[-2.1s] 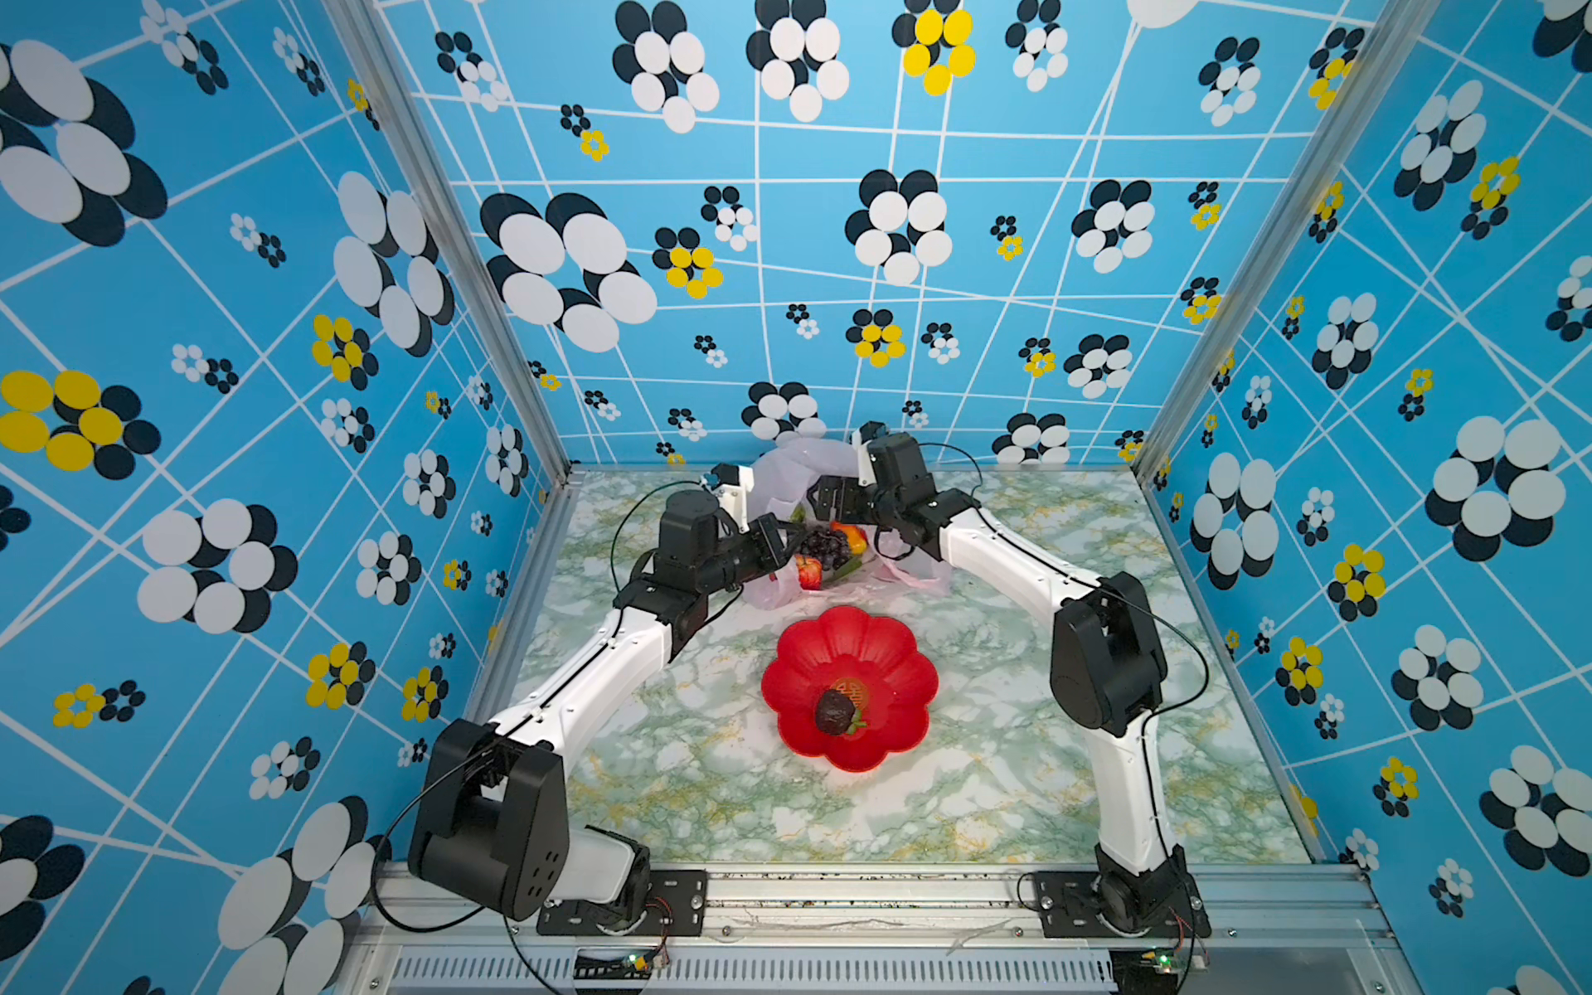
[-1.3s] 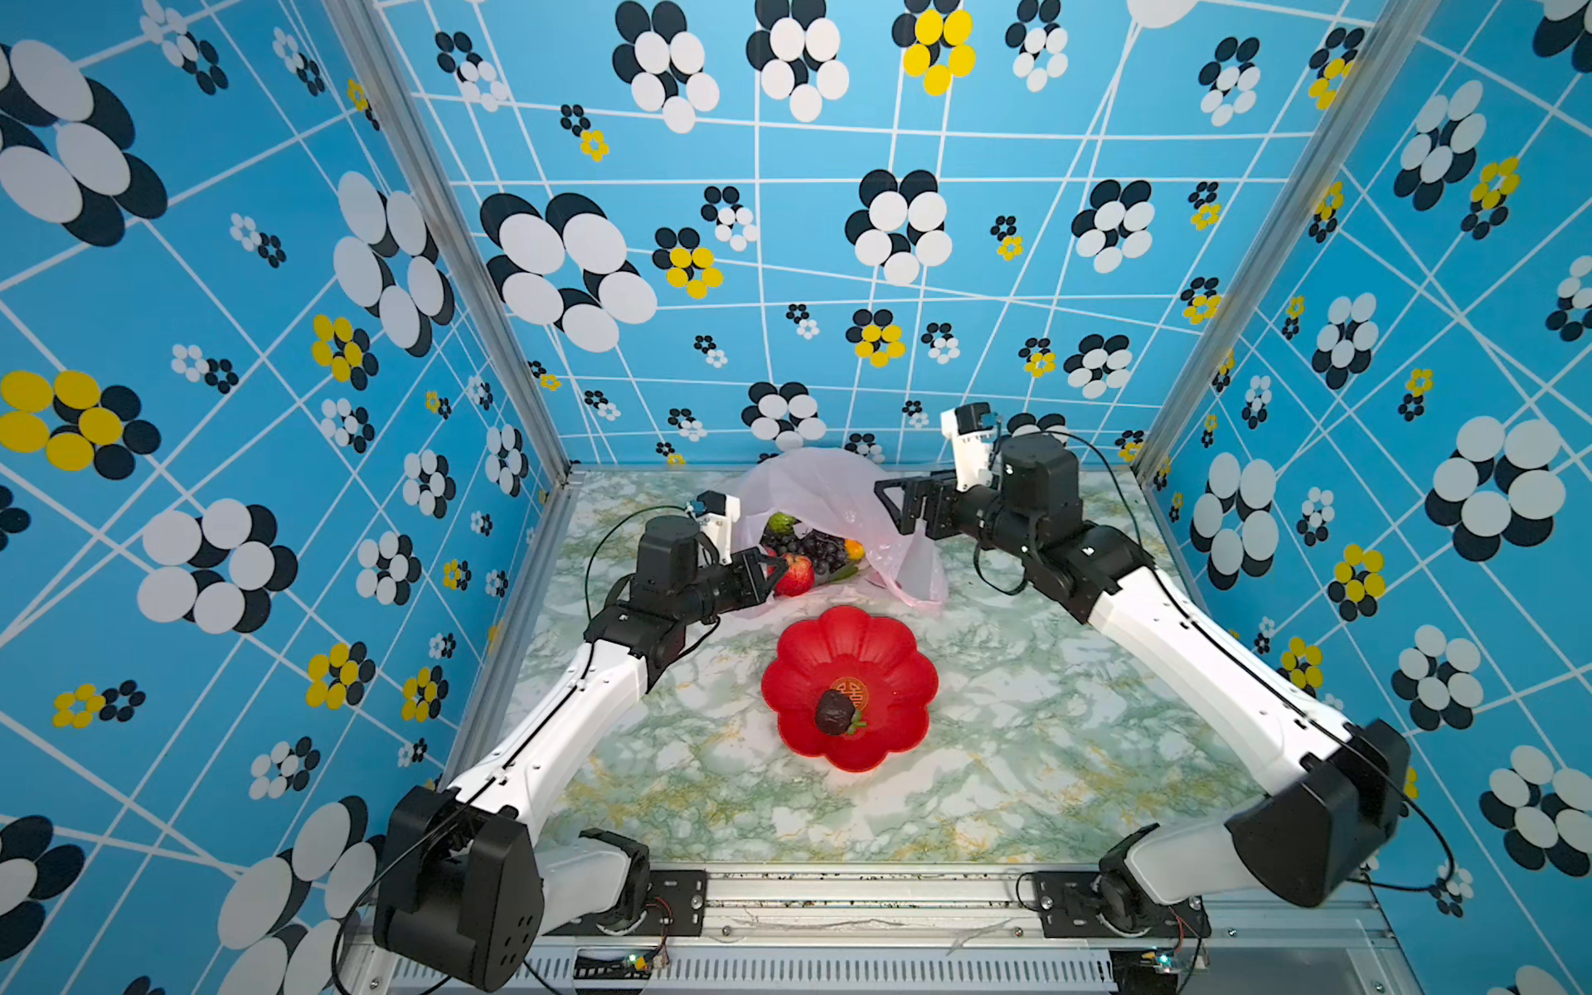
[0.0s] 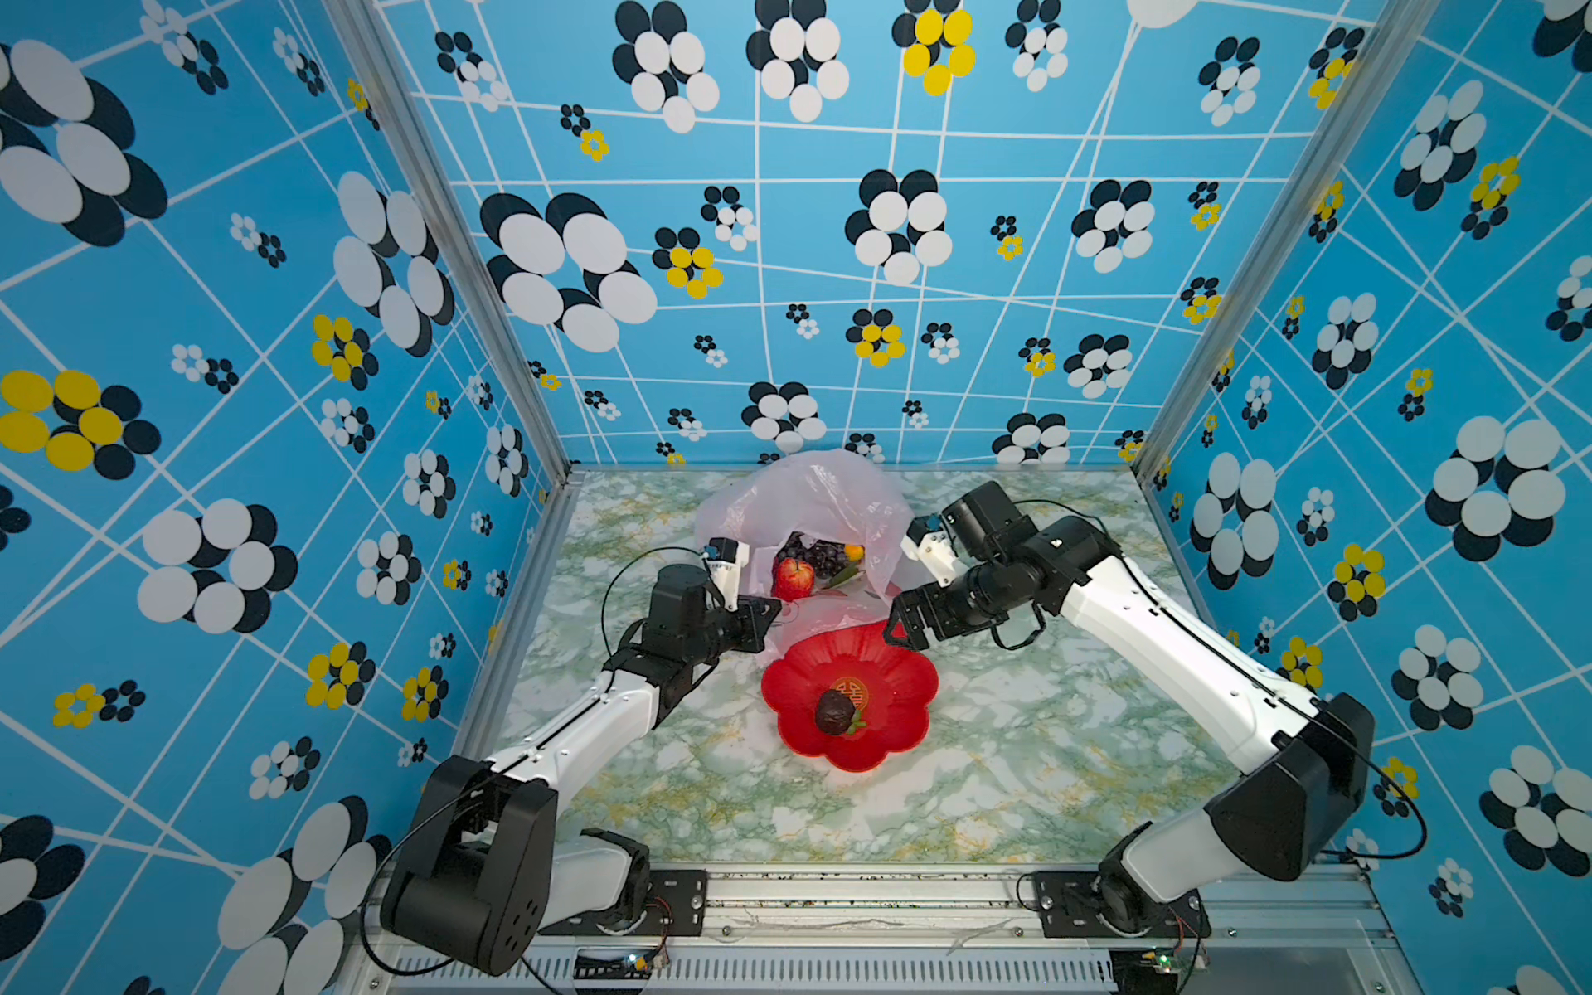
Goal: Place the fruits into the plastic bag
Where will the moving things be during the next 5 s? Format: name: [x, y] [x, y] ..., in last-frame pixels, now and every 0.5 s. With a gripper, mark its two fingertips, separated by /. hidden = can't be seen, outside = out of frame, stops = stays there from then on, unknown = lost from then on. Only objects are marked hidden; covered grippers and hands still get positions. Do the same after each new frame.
dark purple mangosteen: [833, 711] [833, 711] [833, 711] [833, 711] [833, 711] [833, 709] [833, 704] [833, 669] [828, 630] [808, 581] [805, 563]
robot's right gripper: [886, 639]/[939, 623] [833, 700]/[876, 664] [823, 725]/[860, 685] [823, 736]/[859, 694] [823, 745]/[857, 704] [819, 735]/[852, 699] [823, 720]/[846, 700] [836, 690]/[861, 680] [811, 626]/[834, 626] [794, 564]/[816, 567] [793, 565]/[817, 569]

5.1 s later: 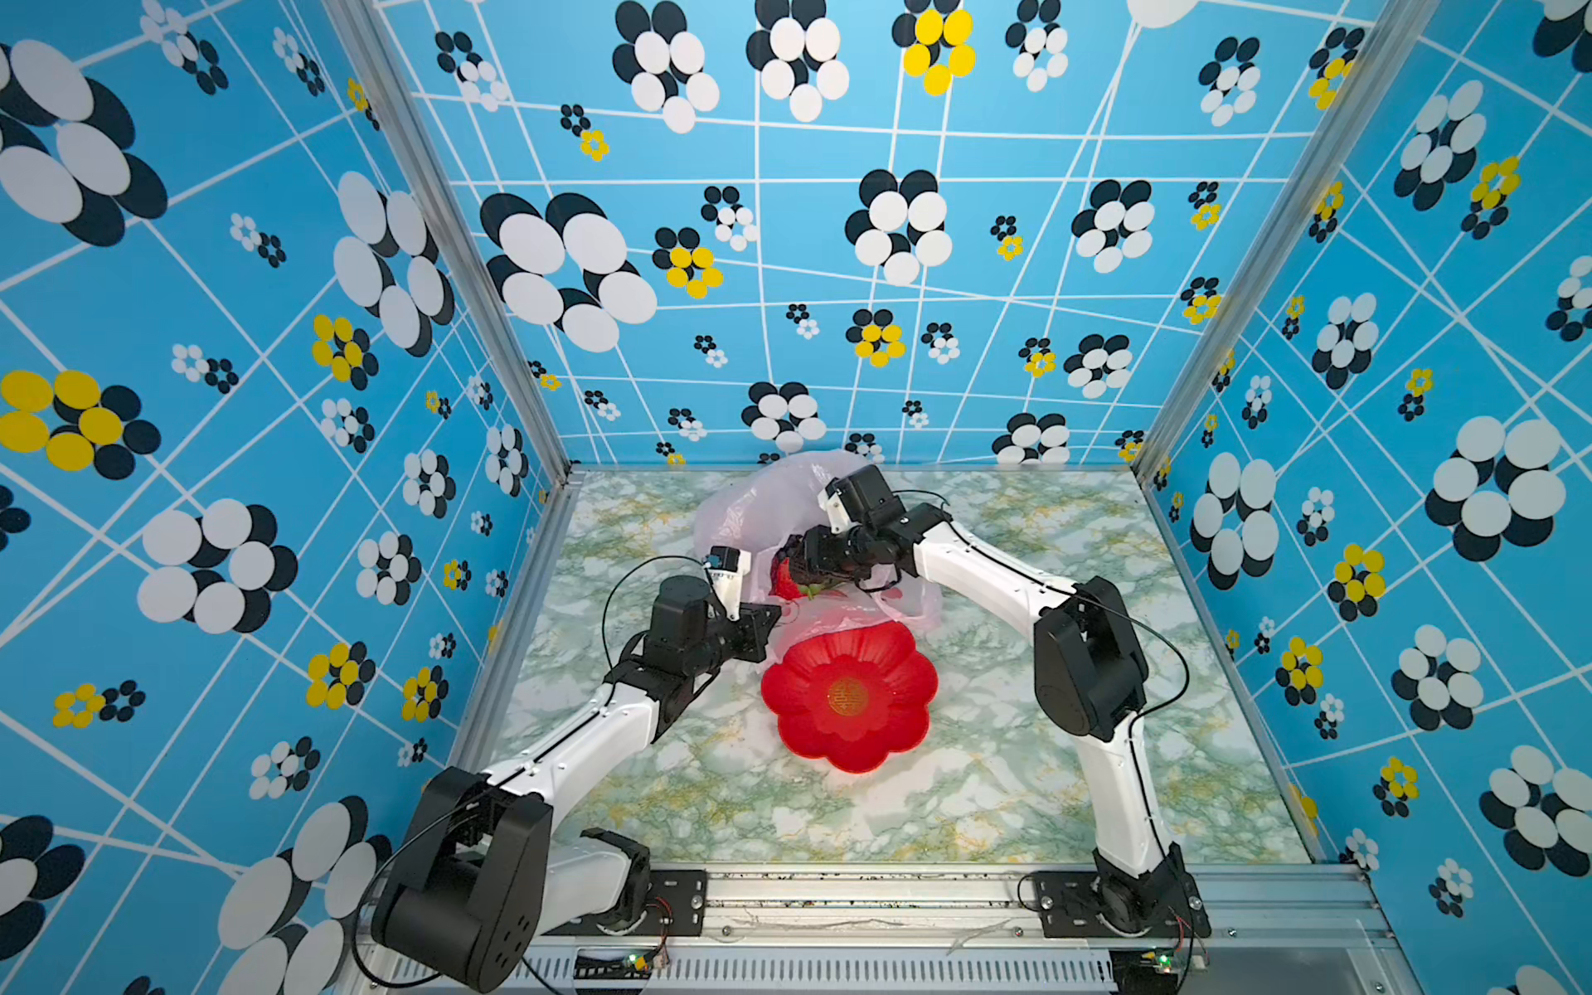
dark purple mangosteen: [806, 562] [822, 540] [837, 519] [852, 499] [865, 498] [860, 519] [845, 535] [832, 535] [829, 531] [830, 519] [827, 508]
robot's right gripper: [792, 563]/[815, 568] [803, 533]/[826, 541] [828, 512]/[852, 520] [843, 483]/[868, 489] [857, 491]/[884, 491] [858, 496]/[882, 483] [823, 507]/[838, 480] [810, 511]/[823, 483] [810, 514]/[829, 475] [804, 513]/[838, 474] [791, 496]/[833, 481]

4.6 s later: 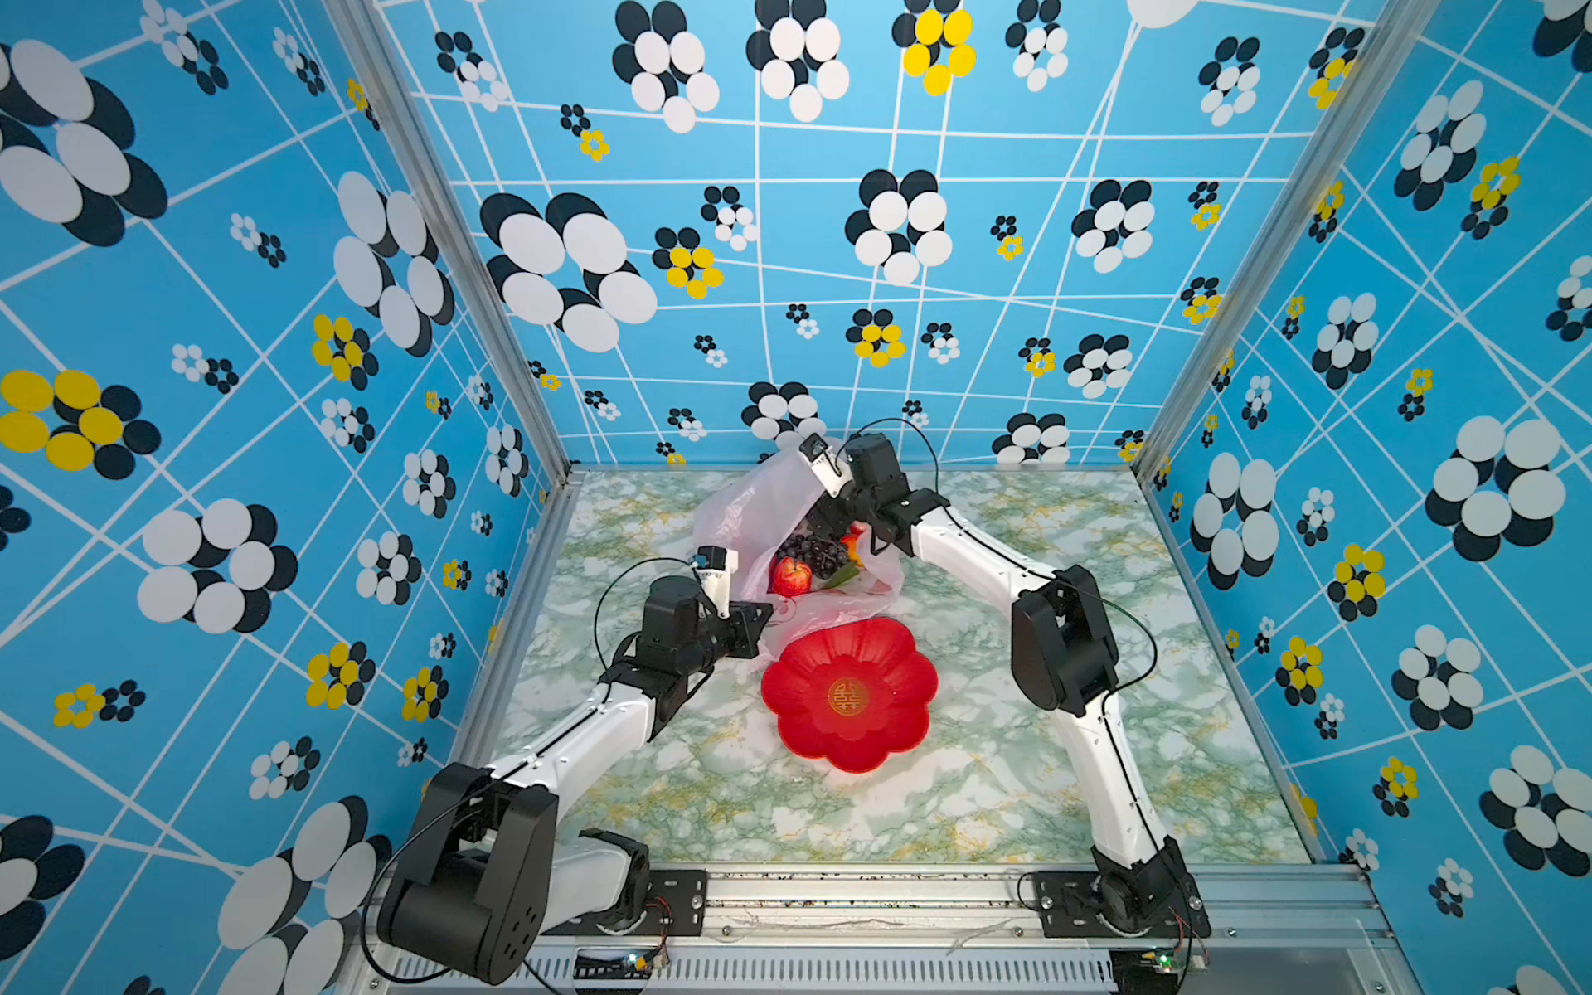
robot's right gripper: [802, 505]/[840, 470] [788, 499]/[828, 493] [799, 514]/[832, 524] [811, 519]/[851, 524] [806, 528]/[851, 529] [816, 555]/[864, 553] [816, 566]/[864, 563] [792, 581]/[837, 581] [781, 587]/[827, 588] [800, 577]/[851, 565] [810, 604]/[854, 592]

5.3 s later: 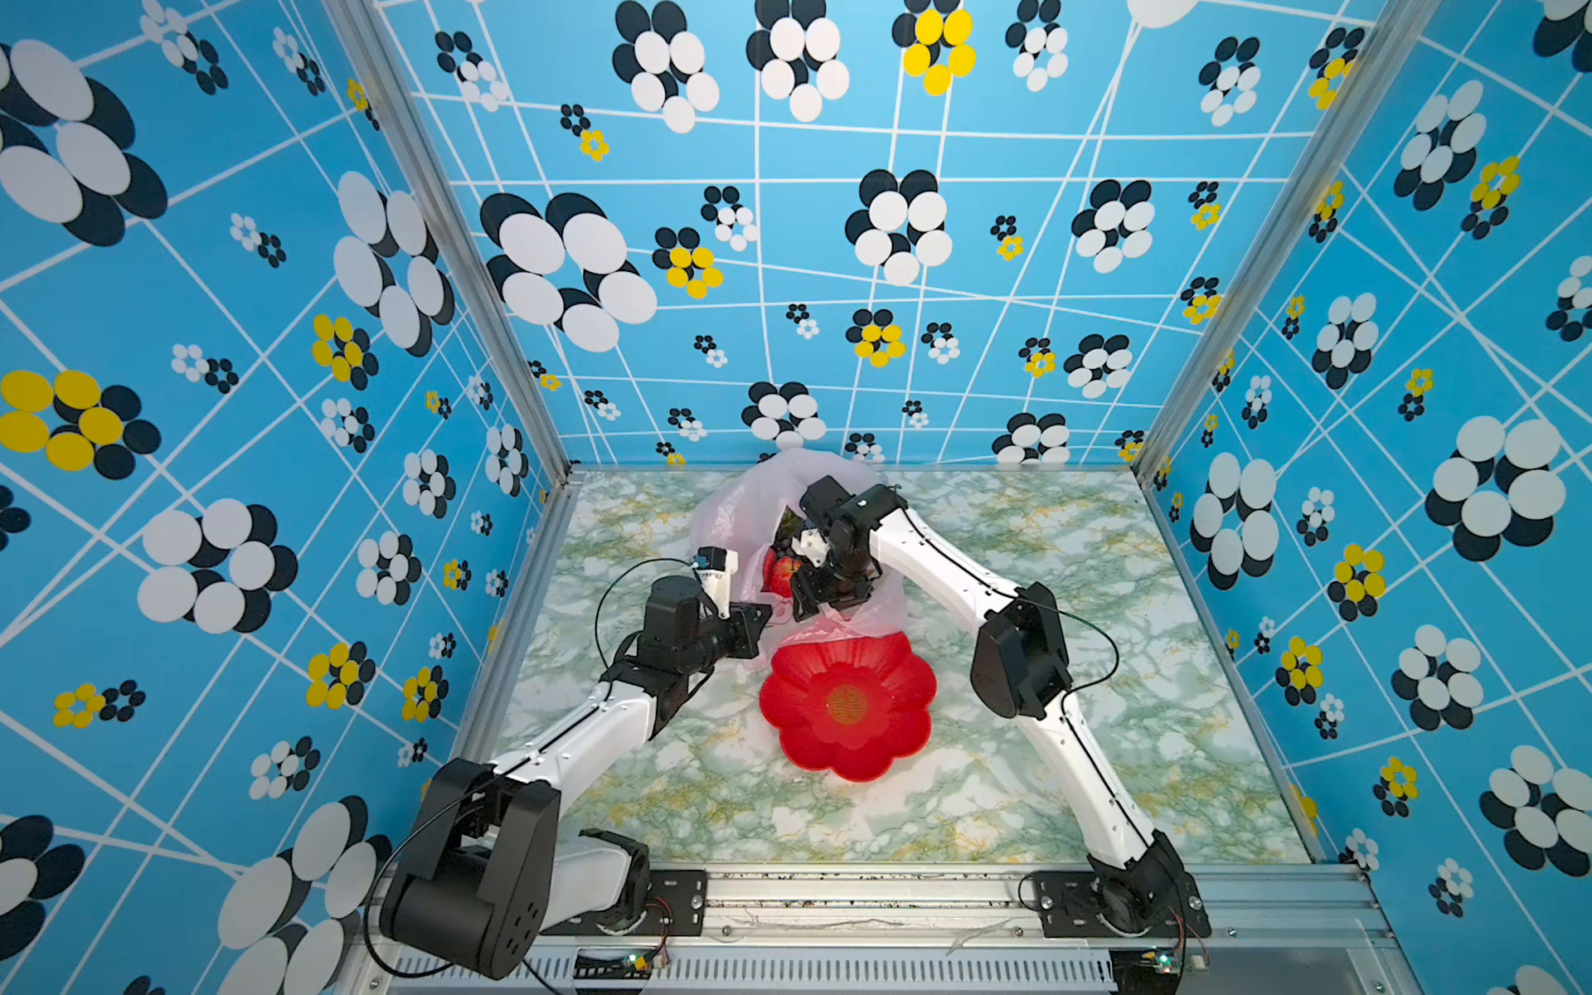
translucent pink plastic bag: [799, 542] [796, 540] [798, 538] [795, 504] [801, 482] [821, 469] [841, 468] [857, 476] [881, 490] [870, 516] [864, 522]
robot's left gripper: [770, 608]/[770, 608] [770, 607]/[770, 607] [767, 609]/[767, 609] [731, 534]/[731, 534] [711, 410]/[711, 410] [736, 367]/[736, 367] [761, 371]/[761, 371] [795, 373]/[796, 373] [822, 381]/[822, 381] [835, 409]/[836, 409] [827, 418]/[827, 418]
robot's right gripper: [798, 618]/[831, 610] [810, 590]/[817, 589] [843, 546]/[844, 546] [860, 443]/[861, 443] [884, 355]/[884, 356] [887, 335]/[887, 336] [936, 362]/[937, 362] [943, 365]/[944, 365] [944, 369]/[945, 369] [934, 403]/[935, 403] [930, 406]/[931, 406]

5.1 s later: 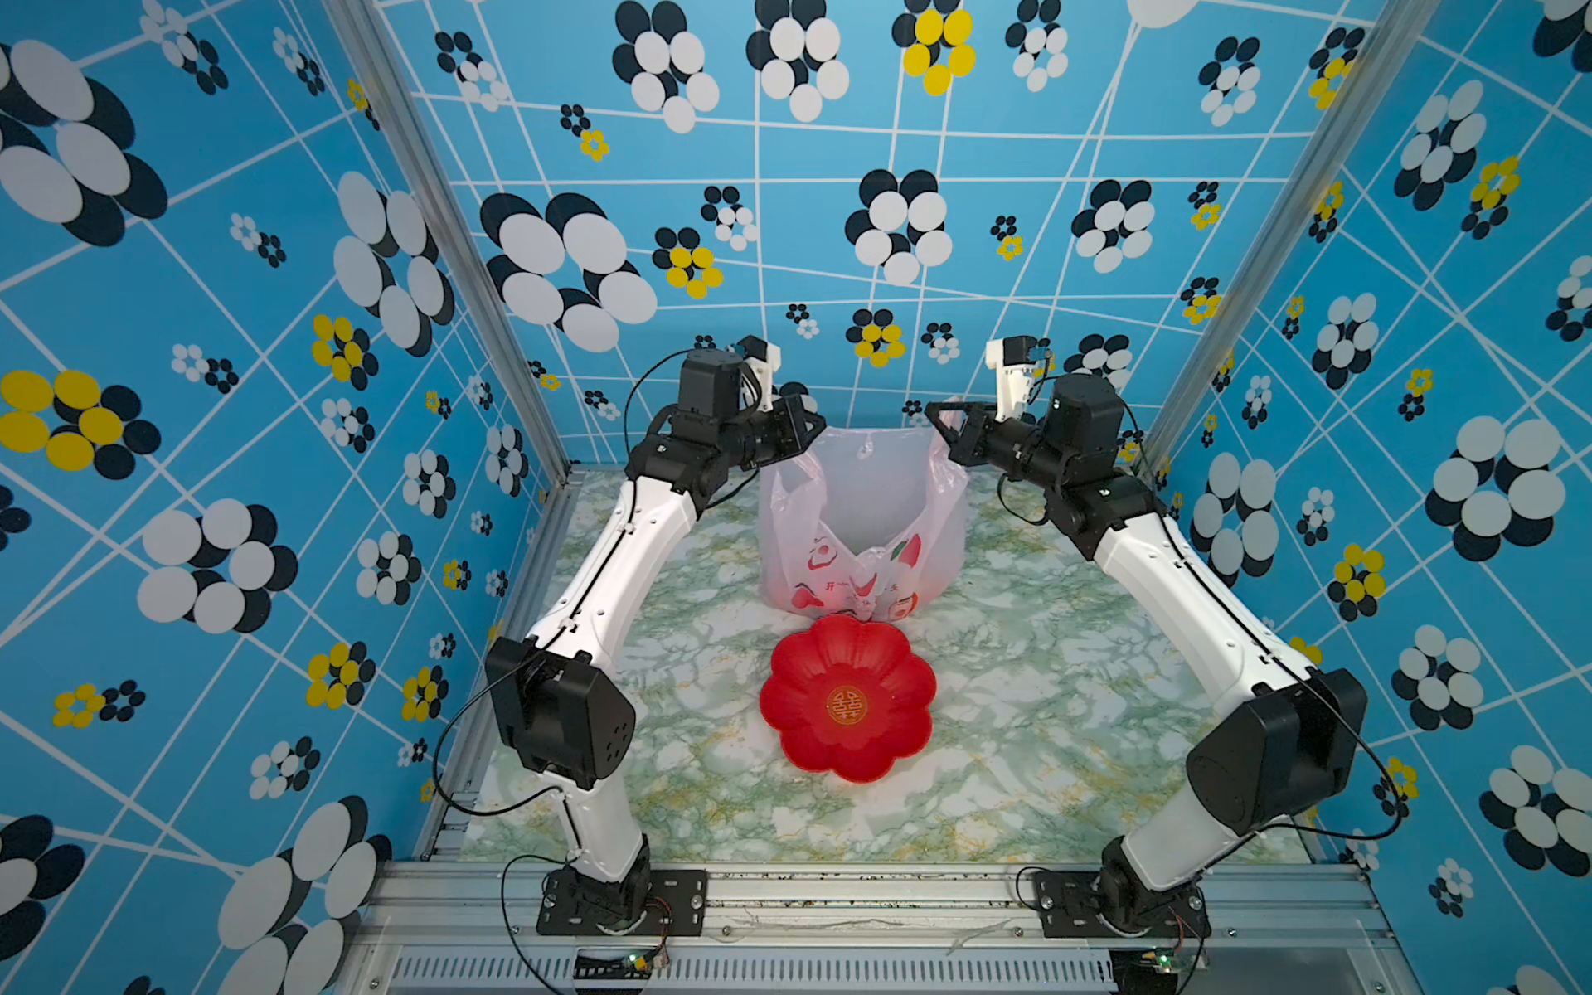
robot's left gripper: [823, 421]/[823, 421] [807, 424]/[834, 413] [796, 442]/[840, 424] [762, 471]/[809, 452] [686, 519]/[738, 504] [633, 576]/[697, 572] [597, 606]/[663, 590] [588, 610]/[654, 591] [584, 608]/[649, 590] [592, 607]/[654, 592] [605, 598]/[665, 588]
robot's right gripper: [926, 410]/[927, 410] [899, 430]/[918, 432] [917, 420]/[959, 428] [952, 484]/[999, 494] [987, 529]/[1042, 526] [995, 574]/[1055, 564] [999, 591]/[1063, 582] [1013, 603]/[1076, 599] stops

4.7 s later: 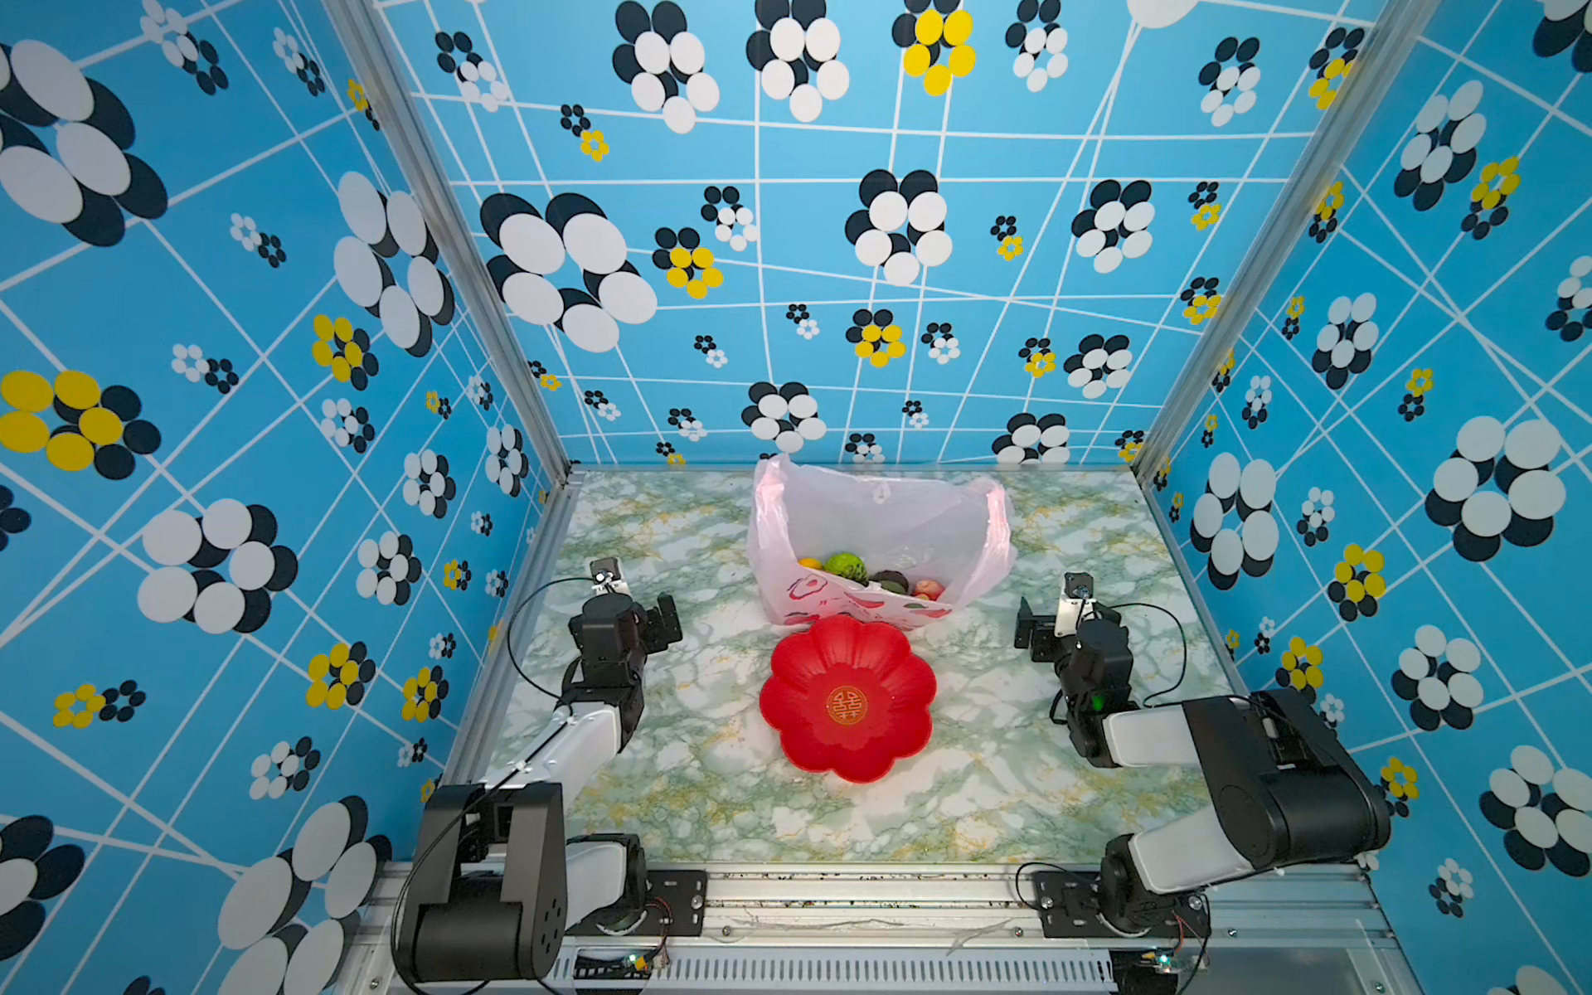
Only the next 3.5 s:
robot's left gripper: [600, 605]/[661, 593] [607, 597]/[668, 587] [616, 591]/[676, 585] [632, 598]/[691, 598] stops

